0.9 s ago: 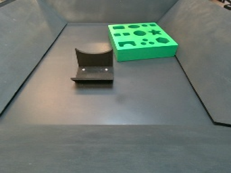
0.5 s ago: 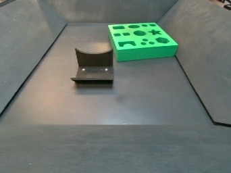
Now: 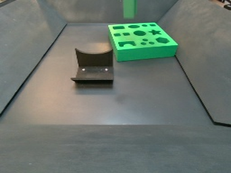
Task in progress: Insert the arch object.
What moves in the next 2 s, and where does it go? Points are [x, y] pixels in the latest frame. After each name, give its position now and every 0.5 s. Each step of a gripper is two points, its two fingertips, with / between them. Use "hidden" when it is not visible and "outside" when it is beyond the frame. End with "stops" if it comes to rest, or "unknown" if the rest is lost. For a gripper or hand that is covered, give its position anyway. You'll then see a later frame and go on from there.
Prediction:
green arch peg: [130, 1] [131, 13] [130, 18] [129, 28] [126, 30]
robot gripper: outside outside [133, 14]/[128, 12] [130, 25]/[127, 22] [127, 26]/[126, 24]

